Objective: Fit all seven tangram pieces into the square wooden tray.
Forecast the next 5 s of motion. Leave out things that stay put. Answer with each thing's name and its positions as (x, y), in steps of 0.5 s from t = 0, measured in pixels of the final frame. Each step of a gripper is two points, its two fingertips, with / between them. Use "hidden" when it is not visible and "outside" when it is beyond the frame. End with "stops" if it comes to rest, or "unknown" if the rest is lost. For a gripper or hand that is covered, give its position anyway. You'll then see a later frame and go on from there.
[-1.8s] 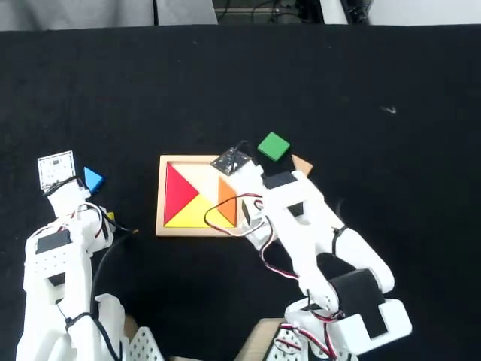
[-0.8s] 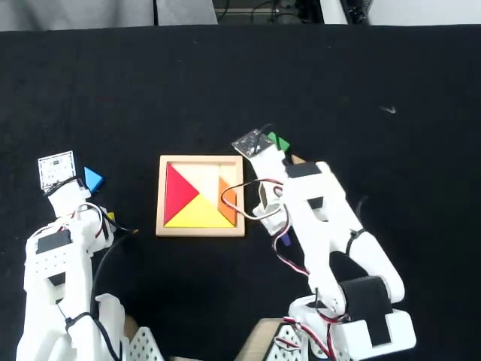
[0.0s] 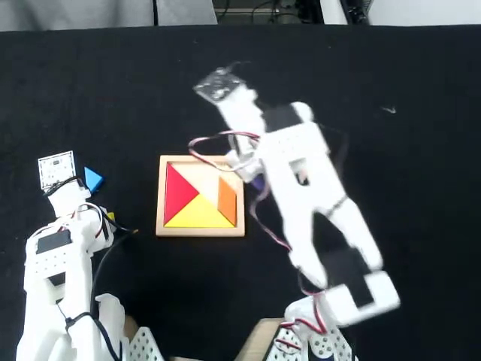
purple triangle: (253, 178) (244, 177) (235, 177) (225, 177) (225, 175) (224, 174) (224, 174) hidden hidden hidden hidden
right gripper: (247, 181)/(262, 171) (237, 182)/(253, 171) (227, 182)/(243, 171) (218, 183)/(234, 171) (224, 178)/(240, 167) (230, 173)/(246, 162) (215, 180)/(231, 168) (211, 195)/(225, 184) (216, 197)/(231, 187) (247, 190)/(262, 180) (278, 182)/(294, 173)

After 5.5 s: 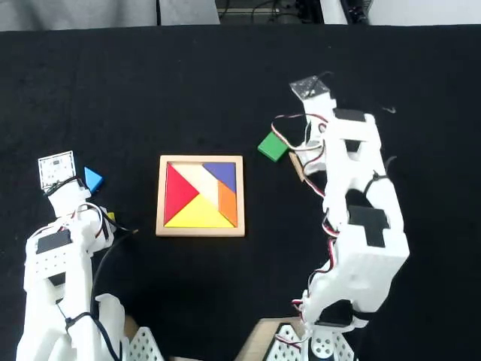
right gripper: (308, 174)/(325, 167) (301, 172)/(319, 164) (298, 171)/(316, 162) stops

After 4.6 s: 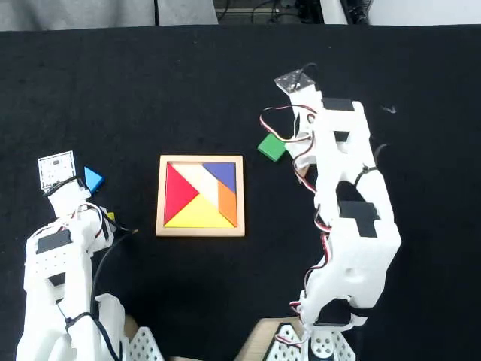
small tan triangle: (302, 167) (301, 167) (300, 168) (280, 171) (240, 184) (213, 195) (214, 192) (214, 193) (213, 193) hidden hidden
right gripper: (300, 170)/(318, 162) (296, 171)/(313, 163) (294, 171)/(309, 164) (273, 174)/(288, 168) (233, 186)/(248, 182) (206, 195)/(221, 193) (207, 192)/(222, 190) (206, 192)/(222, 191) (202, 193)/(219, 191) (195, 193)/(213, 189) (206, 182)/(224, 178)

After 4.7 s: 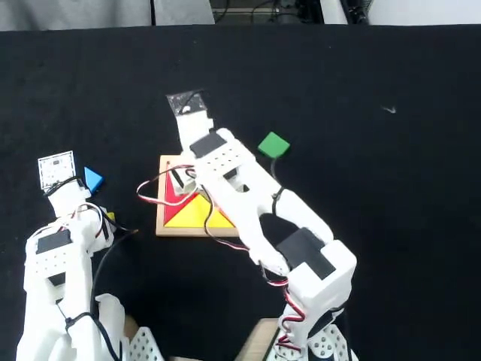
green square: (274, 146) (274, 146) (274, 146) (274, 146) (274, 146) hidden (273, 147) hidden (213, 182) (201, 179) (195, 183)
right gripper: (192, 193)/(210, 188) (215, 176)/(234, 171) (237, 159)/(259, 154) (258, 148)/(281, 142) (268, 160)/(290, 146) (264, 157)/(285, 141) (259, 153)/(279, 139) (235, 153)/(255, 140) (204, 190)/(223, 176) (192, 187)/(211, 173) (186, 190)/(205, 176)

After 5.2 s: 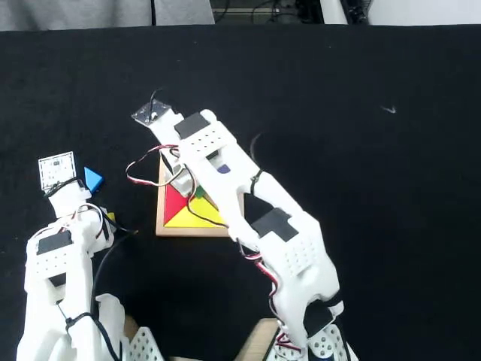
green square: (195, 186) (194, 184) hidden (197, 181) (201, 178) stops
left gripper: (84, 239)/(93, 236) (84, 239)/(93, 236) (84, 239)/(93, 236) (84, 239)/(93, 236) (84, 239)/(93, 236) (84, 239)/(93, 236) (72, 228)/(87, 229) (61, 216)/(81, 222) (54, 203)/(80, 211) (67, 187)/(96, 188) (78, 175)/(110, 172)
right gripper: (185, 193)/(204, 178) (183, 190)/(204, 175) (184, 200)/(203, 186) (186, 193)/(203, 180) (189, 172)/(205, 161) (188, 174)/(204, 162) (227, 186)/(243, 178) (265, 198)/(282, 193) (296, 208)/(313, 205) (298, 205)/(314, 203) (299, 203)/(316, 201)

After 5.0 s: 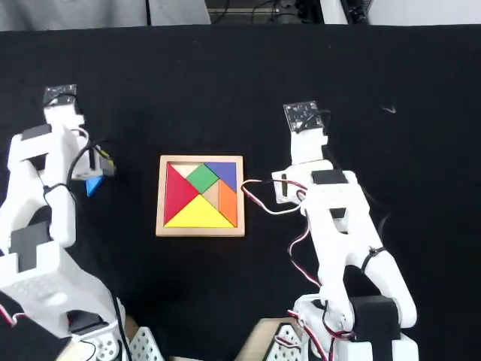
small blue triangle: (92, 180) (92, 181) (83, 189) (43, 217) (42, 223) (41, 222) (45, 220) (53, 217) hidden (74, 196) (74, 196)
left gripper: (78, 175)/(110, 172) (78, 178)/(108, 175) (78, 180)/(104, 177) (70, 178)/(85, 176) (25, 177)/(49, 177) (0, 228)/(11, 235) (11, 225)/(25, 229) (40, 221)/(56, 225) (56, 206)/(73, 212) (49, 191)/(67, 203) (57, 189)/(76, 207)

